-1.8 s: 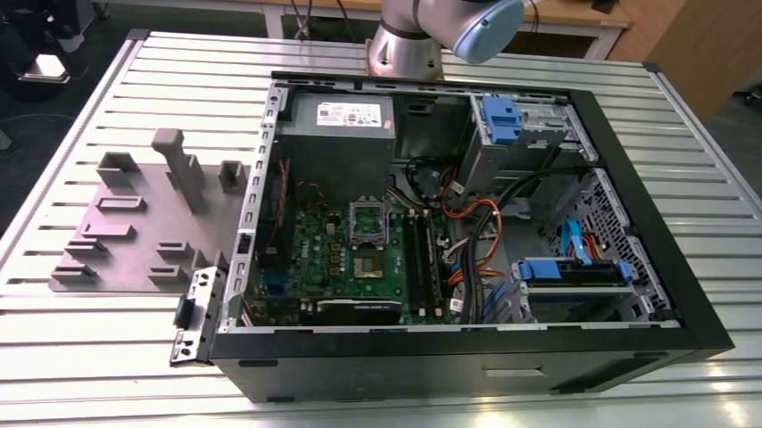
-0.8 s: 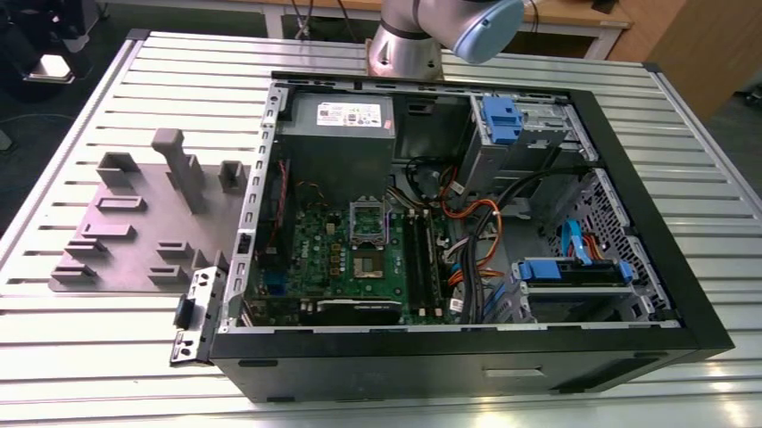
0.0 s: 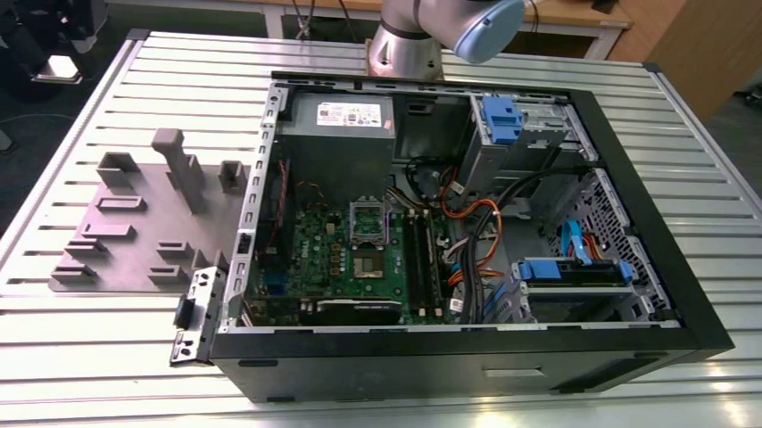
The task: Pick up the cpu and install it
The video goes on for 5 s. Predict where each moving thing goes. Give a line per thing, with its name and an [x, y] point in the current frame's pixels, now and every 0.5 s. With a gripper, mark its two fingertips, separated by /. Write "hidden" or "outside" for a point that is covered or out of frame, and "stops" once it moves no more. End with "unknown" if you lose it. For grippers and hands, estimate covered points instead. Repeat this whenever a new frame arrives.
square silver CPU: [56, 69] [57, 72] [59, 74] [60, 74] [64, 74] [68, 74] [72, 74] [77, 75] [81, 75] [85, 75] [90, 76]
gripper: [91, 82]/[48, 80] [93, 85]/[49, 83] [93, 87]/[49, 85] [94, 87]/[50, 85] [97, 87]/[53, 85] [101, 87]/[58, 85] [106, 87]/[62, 85] [111, 87]/[67, 85] [115, 87]/[71, 85] [119, 87]/[75, 85] [122, 87]/[79, 86]

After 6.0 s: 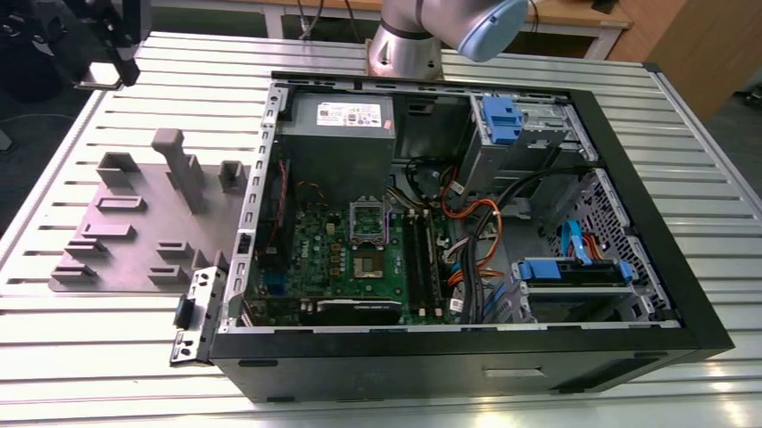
square silver CPU: [98, 76] [103, 76] [108, 76] [113, 76] [117, 76] [122, 76] [126, 76] [130, 76] [135, 76] [139, 76] [143, 77]
gripper: [131, 88]/[87, 86] [135, 88]/[92, 86] [139, 88]/[96, 86] [144, 88]/[101, 86] [148, 88]/[105, 86] [152, 88]/[109, 86] [156, 88]/[113, 86] [161, 88]/[118, 86] [165, 88]/[122, 86] [169, 88]/[126, 87] [173, 88]/[130, 87]

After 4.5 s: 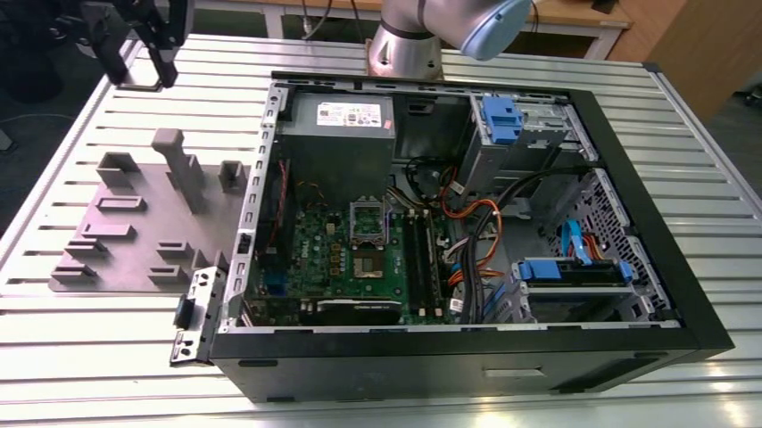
square silver CPU: [139, 76] [143, 77] [148, 77] [152, 77] [156, 77] [160, 77] [165, 77] [169, 77] [173, 78] [177, 78] [181, 78]
gripper: [169, 88]/[126, 87] [173, 88]/[130, 87] [177, 88]/[134, 87] [181, 89]/[138, 87] [185, 89]/[142, 87] [189, 89]/[147, 87] [193, 89]/[151, 87] [197, 89]/[155, 87] [201, 89]/[159, 87] [205, 89]/[163, 87] [208, 89]/[166, 87]

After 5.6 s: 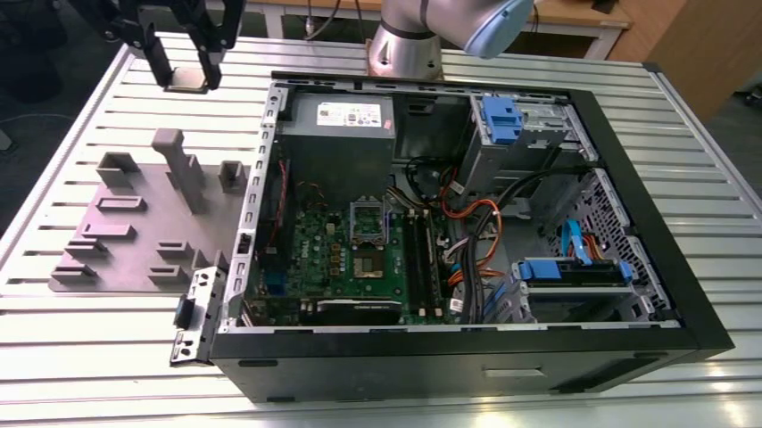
square silver CPU: [186, 78] [188, 80] [191, 82] [196, 84] [205, 84] [210, 84] [213, 84] [216, 84] [220, 84] [225, 84] [230, 85]
gripper: [213, 89]/[171, 88] [215, 90]/[173, 88] [216, 94]/[174, 92] [224, 94]/[181, 92] [233, 94]/[191, 92] [235, 94]/[193, 92] [235, 94]/[193, 92] [237, 94]/[195, 92] [244, 94]/[202, 93] [251, 94]/[209, 93] [256, 95]/[214, 93]

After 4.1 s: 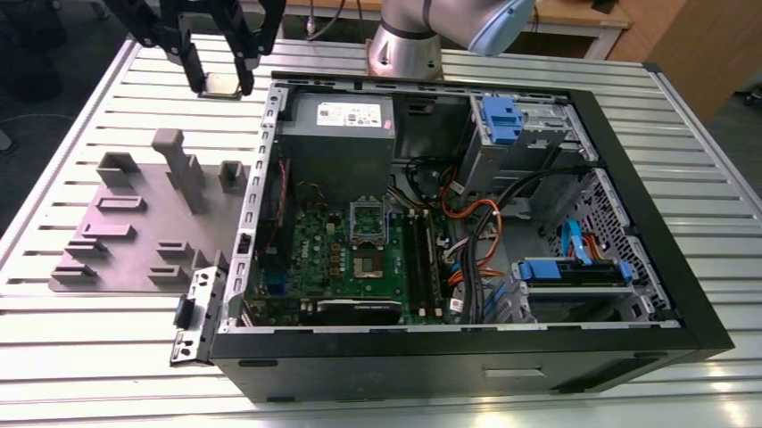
square silver CPU: [220, 84] [226, 84] [231, 85] [233, 85] [234, 86] [237, 86] [239, 86] [241, 86] [244, 86] [246, 86] [251, 86]
gripper: [246, 94]/[204, 93] [252, 94]/[210, 93] [257, 95]/[215, 93] [259, 95]/[217, 93] [260, 95]/[218, 93] [262, 95]/[220, 93] [265, 95]/[223, 93] [267, 95]/[225, 94] [268, 95]/[226, 94] [271, 95]/[229, 94] [275, 95]/[233, 94]

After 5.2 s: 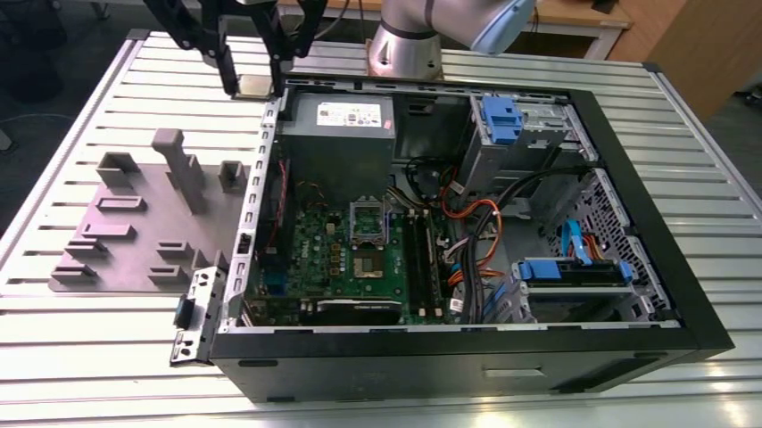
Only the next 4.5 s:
square silver CPU: [254, 86] [259, 88] [263, 91] [265, 93] [271, 93] [274, 93] [275, 93] [280, 93] [286, 95] [288, 99]
gripper: [278, 95]/[236, 94] [285, 96]/[243, 94] [285, 102]/[243, 100] [289, 102]/[248, 100] [296, 102]/[255, 100] [298, 102]/[256, 100] [298, 102]/[256, 100] [302, 102]/[260, 101] [310, 103]/[268, 101] [311, 107]/[269, 105]

